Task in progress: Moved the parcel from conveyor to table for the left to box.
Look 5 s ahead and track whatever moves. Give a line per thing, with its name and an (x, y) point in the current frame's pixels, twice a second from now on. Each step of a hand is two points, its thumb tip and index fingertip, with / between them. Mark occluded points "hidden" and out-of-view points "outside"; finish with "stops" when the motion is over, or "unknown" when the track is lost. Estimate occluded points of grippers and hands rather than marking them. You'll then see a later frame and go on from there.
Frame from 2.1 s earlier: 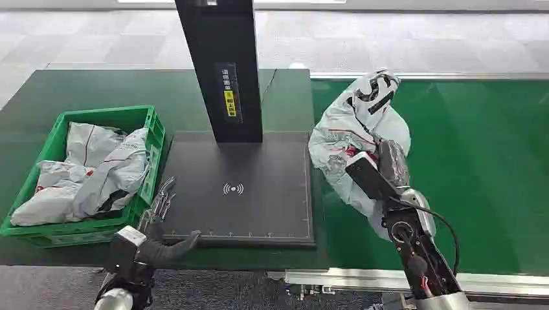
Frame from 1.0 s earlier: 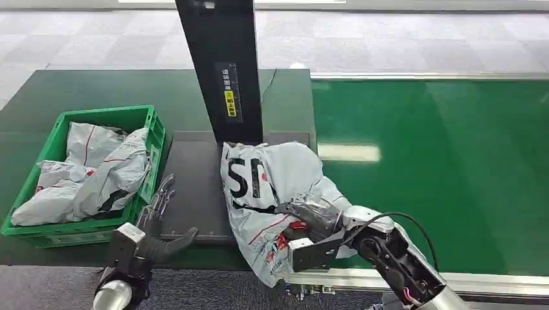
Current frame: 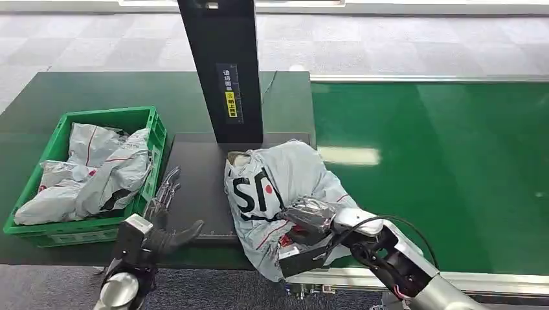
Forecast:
grey SF parcel bag: (287, 206) (283, 209) (281, 212) (282, 213) (283, 214) (284, 215) (283, 216) (281, 219) stops
left robot hand: (202, 223)/(178, 167) (205, 217)/(180, 161) (209, 221)/(184, 164) (225, 233)/(205, 174) (258, 247)/(259, 194) (292, 261)/(313, 214) (297, 254)/(311, 219) (291, 244)/(295, 220) (286, 242)/(289, 217) (281, 223)/(279, 177) (280, 223)/(270, 165)
right robot hand: (292, 229)/(279, 214) (290, 229)/(265, 190) (286, 218)/(277, 156) (297, 186)/(315, 123) (311, 179)/(340, 118) (324, 172)/(366, 112) (333, 174)/(379, 116) (336, 179)/(384, 120) (336, 178)/(383, 118) (335, 177)/(381, 117) (334, 173)/(380, 114)

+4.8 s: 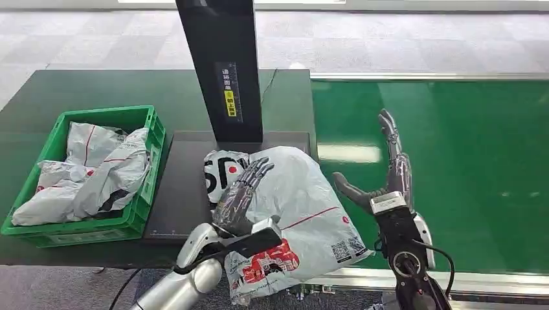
grey SF parcel bag: (280, 222) (280, 222) (279, 222) (279, 222) (280, 224) (258, 204) (213, 169) (93, 103) (62, 86) (80, 125) (105, 144)
crumpled grey mailer bags: (88, 176) (88, 176) (88, 176) (88, 176) (88, 176) (88, 176) (88, 176) (88, 176) (88, 176) (89, 178) (99, 182)
left robot hand: (278, 218)/(268, 158) (282, 229)/(274, 176) (276, 232)/(279, 178) (277, 228)/(281, 193) (278, 225)/(281, 203) (256, 204)/(253, 187) (207, 178)/(199, 160) (97, 137)/(88, 114) (58, 94)/(39, 70) (83, 124)/(71, 106) (123, 142)/(114, 127)
right robot hand: (335, 174)/(381, 114) (334, 172)/(378, 113) (333, 173)/(377, 113) (333, 174)/(375, 115) (332, 177)/(373, 119) (334, 180)/(374, 122) (338, 182)/(378, 124) (344, 188)/(384, 132) (346, 182)/(386, 124) (346, 177)/(386, 120) (347, 176)/(386, 118)

